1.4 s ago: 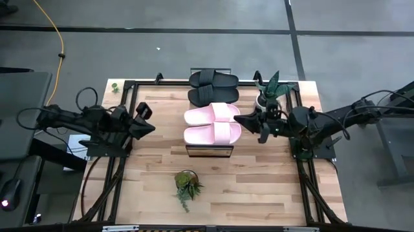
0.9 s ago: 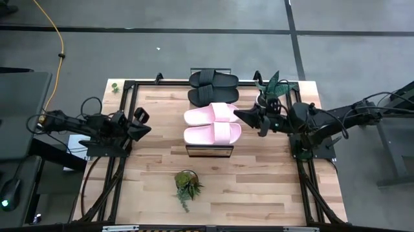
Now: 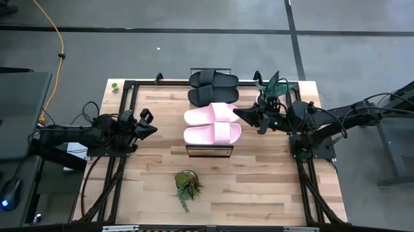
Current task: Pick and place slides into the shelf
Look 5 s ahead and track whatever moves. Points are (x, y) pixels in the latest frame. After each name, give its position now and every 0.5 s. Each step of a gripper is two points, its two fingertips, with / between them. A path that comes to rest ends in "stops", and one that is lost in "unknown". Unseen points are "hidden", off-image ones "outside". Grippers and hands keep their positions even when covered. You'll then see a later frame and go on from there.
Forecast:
robot's left gripper: (158, 130)/(158, 130) (164, 134)/(164, 134) (167, 140)/(167, 140) stops
robot's right gripper: (234, 110)/(234, 110) (233, 111)/(233, 111) (238, 111)/(238, 111) (257, 117)/(257, 117) (247, 125)/(247, 125) (240, 132)/(240, 132) (259, 129)/(259, 129) (262, 129)/(262, 129) (258, 131)/(258, 131) stops

